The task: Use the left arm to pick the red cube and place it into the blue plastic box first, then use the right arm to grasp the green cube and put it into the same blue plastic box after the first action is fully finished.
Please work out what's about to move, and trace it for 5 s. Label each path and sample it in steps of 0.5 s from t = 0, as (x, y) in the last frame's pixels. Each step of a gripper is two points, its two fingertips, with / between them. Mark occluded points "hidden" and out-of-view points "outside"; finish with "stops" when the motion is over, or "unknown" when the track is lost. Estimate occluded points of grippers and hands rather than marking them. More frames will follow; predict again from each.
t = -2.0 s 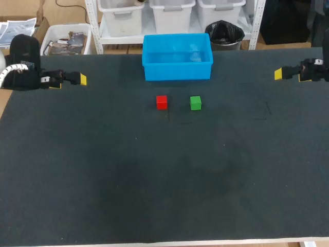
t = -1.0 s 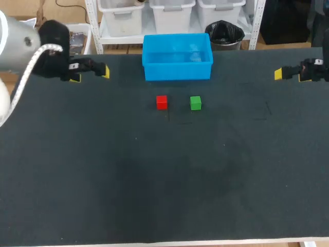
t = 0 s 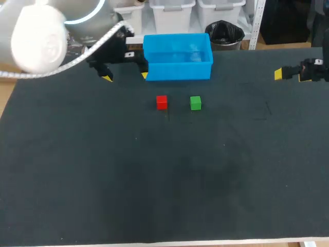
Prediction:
red cube: (162, 102) (162, 102) (162, 102) (162, 102) (162, 102) (162, 102) (162, 102) (162, 102) (161, 100) (160, 99) (158, 82)
robot's left gripper: (111, 78)/(141, 76) (125, 83)/(156, 83) (137, 87)/(167, 88) (140, 87)/(170, 84) (140, 86)/(169, 84) (140, 97)/(169, 96) (146, 99)/(175, 99) (146, 101)/(174, 101) (147, 105)/(168, 104) (153, 104)/(163, 104) (153, 82)/(163, 81)

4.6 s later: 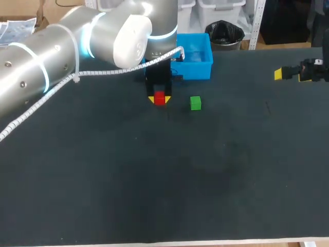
red cube: (159, 98) (157, 78) (155, 59) (158, 46) (157, 39) (157, 46) (173, 62) (180, 64) stops
robot's left gripper: (153, 101)/(163, 101) (152, 77)/(162, 77) (149, 62)/(159, 60) (154, 50)/(163, 47) (154, 43)/(163, 39) (155, 50)/(162, 46) (154, 53)/(166, 45) (152, 46)/(173, 34) (147, 48)/(171, 40) (136, 59)/(161, 55) (125, 68)/(148, 74)

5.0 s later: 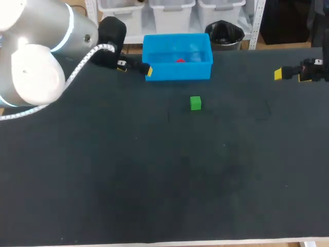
robot's left gripper: (125, 68)/(148, 74) (118, 70)/(136, 82) (106, 78)/(118, 93) (101, 81)/(113, 96) stops
robot's right gripper: (277, 77)/(300, 79) (277, 77)/(300, 79) (277, 77)/(300, 79) (277, 77)/(300, 79) (277, 77)/(300, 79) (269, 79)/(291, 78) (246, 69)/(269, 68) (217, 61)/(243, 60) (201, 62)/(231, 59) (191, 63)/(222, 60) (187, 64)/(219, 62)

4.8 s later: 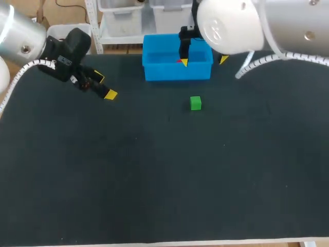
green cube: (195, 103) (195, 103) (195, 103) (195, 103) (195, 103) (195, 103) (195, 103) (195, 103) (195, 103) (195, 103) (201, 98)
robot's right gripper: (189, 65)/(220, 62) (186, 63)/(218, 61) (186, 63)/(218, 61) (188, 68)/(220, 66) (186, 75)/(216, 71) (184, 82)/(213, 79) (184, 97)/(212, 94) (184, 102)/(212, 98) (184, 105)/(212, 100) (185, 108)/(209, 104) (197, 105)/(206, 103)

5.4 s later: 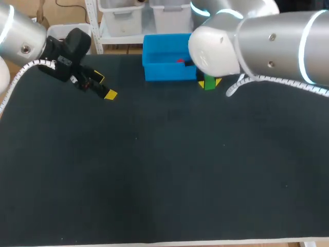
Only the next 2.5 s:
green cube: (210, 82) (208, 61) (207, 41) (206, 31) (201, 27) (199, 28)
robot's right gripper: (206, 86)/(216, 85) (204, 63)/(215, 62) (201, 44)/(211, 43) (201, 33)/(210, 33) (195, 28)/(203, 28) (191, 34)/(198, 34)

